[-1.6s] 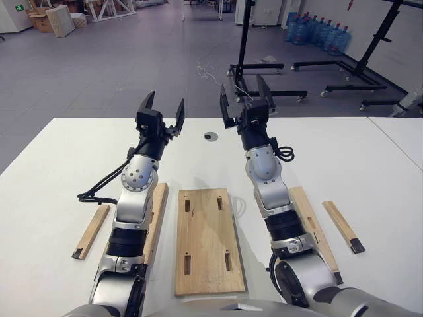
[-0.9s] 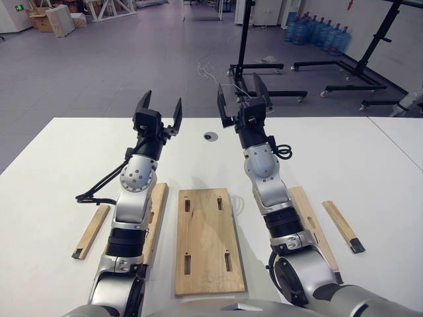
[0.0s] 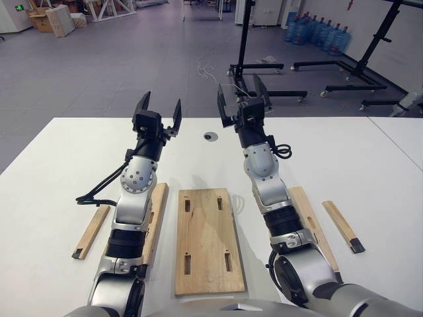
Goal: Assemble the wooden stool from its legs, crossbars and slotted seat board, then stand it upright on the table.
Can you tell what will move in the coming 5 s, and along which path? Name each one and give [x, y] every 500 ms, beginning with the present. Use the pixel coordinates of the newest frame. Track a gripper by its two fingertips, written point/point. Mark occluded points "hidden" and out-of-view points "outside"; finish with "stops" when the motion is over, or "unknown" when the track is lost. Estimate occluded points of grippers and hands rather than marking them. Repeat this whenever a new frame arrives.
short wooden crossbar: [343, 227] [343, 227] [343, 227] [344, 226] [323, 178] [271, 113] [218, 128] [195, 135] [193, 137] [168, 144] [137, 152]
left gripper: [150, 91]/[180, 99] [141, 106]/[172, 111] [137, 115]/[168, 119] [137, 114]/[169, 117] [141, 110]/[171, 113] [154, 108]/[180, 109] [173, 116]/[191, 112] [180, 121]/[194, 114] [178, 123]/[191, 116] [154, 130]/[167, 124] [125, 137]/[137, 132]
right gripper: [219, 84]/[254, 73] [280, 150]/[312, 145] [319, 202]/[346, 199] [327, 217]/[345, 214] [312, 170]/[325, 166] [262, 110]/[274, 104] [210, 130]/[219, 119] [188, 139]/[195, 126] [186, 140]/[192, 128] [203, 129]/[214, 117] [224, 115]/[241, 104]

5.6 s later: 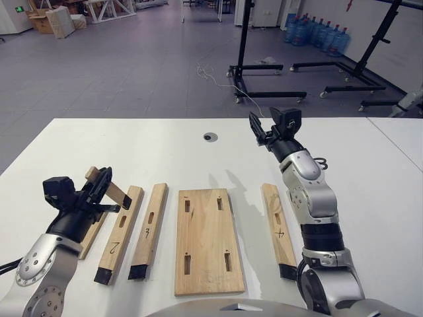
short wooden crossbar: [108, 188] [108, 201] [110, 203] [111, 204] [115, 204] [119, 205] [121, 205] [122, 206] [121, 205] [121, 205] [125, 202]
wooden leg marked 2: [120, 234] [120, 234] [119, 234] [119, 233] [120, 233] [122, 232] [123, 232] [123, 232] [123, 232] [123, 232] [126, 227]
left gripper: [100, 171]/[110, 167] [100, 185]/[111, 182] [102, 188]/[113, 185] [103, 190]/[115, 187] [108, 198]/[122, 195] [113, 205]/[130, 202] [113, 204]/[135, 202] [95, 140]/[114, 141] [85, 195]/[106, 205] [104, 227]/[125, 241] [111, 231]/[130, 242]

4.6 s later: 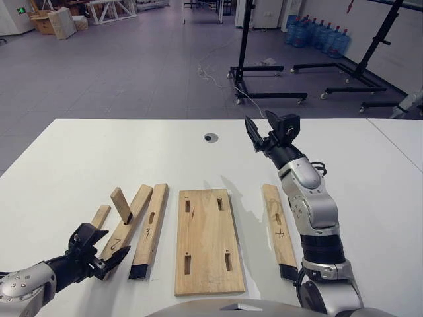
short wooden crossbar: [122, 205] [126, 201] [132, 191] [140, 167] [142, 180] [140, 169] [131, 138] [154, 123] [163, 125] [168, 127] [186, 149]
wooden leg marked 2: [123, 232] [127, 226] [131, 216] [137, 196] [142, 206] [144, 193] [158, 159] [192, 147] [201, 150] [208, 147] [225, 153]
left gripper: [109, 231]/[130, 246] [112, 231]/[129, 241] [115, 224]/[131, 230] [123, 201]/[139, 206] [128, 213]/[144, 217] [129, 202]/[146, 205] [141, 178]/[157, 180] [169, 171]/[184, 180] [178, 174]/[192, 185] [178, 173]/[192, 184] [164, 178]/[180, 185]
right gripper: [245, 116]/[266, 110] [244, 117]/[264, 112] [243, 118]/[262, 112] [239, 117]/[257, 110] [232, 115]/[250, 108] [229, 116]/[246, 108] [218, 123]/[229, 117] [211, 128]/[213, 126] [211, 122]/[204, 118] [219, 123]/[213, 117] [224, 146]/[221, 133]

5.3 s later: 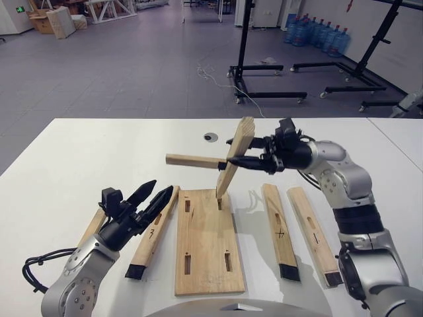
short wooden crossbar: [196, 162] [189, 174] [199, 174] [202, 178] [203, 175] [203, 172] stops
wooden leg marked 2: [235, 157] [227, 172] [237, 170] [238, 175] [238, 173] [236, 171] stops
wooden leg marked 1: [314, 236] [314, 236] [314, 236] [314, 236] [314, 236] [314, 236] [314, 236] [314, 236] [314, 236] [305, 188] [299, 114]
left gripper: [156, 180]/[173, 186] [145, 184]/[163, 188] [144, 182]/[161, 187] [146, 183]/[162, 187] [149, 184]/[166, 187] [148, 185]/[164, 188] [139, 190]/[157, 191] [135, 213]/[156, 210] [140, 218]/[161, 216] [139, 212]/[161, 210] [140, 196]/[160, 198]
right gripper: [227, 160]/[226, 142] [217, 178]/[218, 158] [228, 175]/[228, 157] [231, 177]/[230, 160] [233, 174]/[232, 157] [240, 162]/[244, 142] [274, 120]/[294, 115] [291, 191]/[318, 186] [299, 225]/[320, 221] [294, 186]/[312, 181] [290, 120]/[306, 117]

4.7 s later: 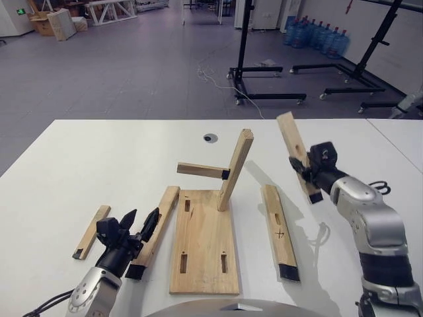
wooden leg marked 1: [299, 157] [298, 85] [263, 123] [228, 161] [200, 194] [198, 209] [195, 208] [182, 199] [164, 190] [154, 179] [159, 177]
left gripper: [136, 209]/[158, 207] [143, 187]/[161, 192] [159, 186]/[175, 197] [175, 186]/[190, 203] [190, 184]/[203, 208] [197, 179]/[209, 205] [197, 179]/[205, 195] [181, 173]/[188, 188] [163, 166]/[168, 180] [159, 158]/[161, 174] [168, 161]/[167, 178]
right gripper: [290, 157]/[307, 153] [290, 95]/[305, 92] [259, 137]/[269, 128] [227, 179]/[232, 163] [202, 215]/[203, 194] [201, 228]/[202, 206] [202, 226]/[204, 205] [207, 218]/[206, 194] [212, 199]/[210, 171] [216, 137]/[223, 113] [222, 116]/[233, 93]

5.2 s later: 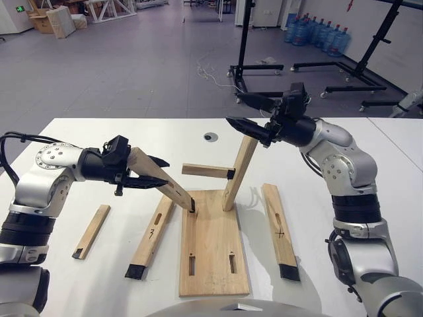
short wooden crossbar: [208, 171] [212, 171] [211, 173] [210, 174] [210, 175] [211, 177] [212, 178] [212, 179] [215, 180] stops
wooden leg marked 2: [241, 170] [245, 170] [243, 171] [243, 172] [243, 173] [244, 174] [245, 174] [246, 173] [249, 175] stops
wooden leg marked 1: [161, 179] [165, 178] [168, 176] [173, 173] [177, 172] [179, 175] [180, 176] stops
left gripper: [170, 165]/[169, 182] [172, 165]/[171, 181] [177, 162]/[175, 177] [183, 159]/[181, 172] [187, 158]/[186, 169] [190, 162]/[189, 173] [191, 164]/[190, 176] [191, 165]/[190, 177] [194, 166]/[193, 178] stops
right gripper: [226, 118]/[237, 94] [233, 145]/[239, 121] [231, 147]/[236, 122] [229, 149]/[234, 123] [227, 151]/[232, 125] [224, 153]/[230, 126] [214, 119]/[228, 88] [199, 151]/[211, 123] [197, 154]/[210, 125] [269, 151]/[274, 137] [276, 157]/[278, 145]

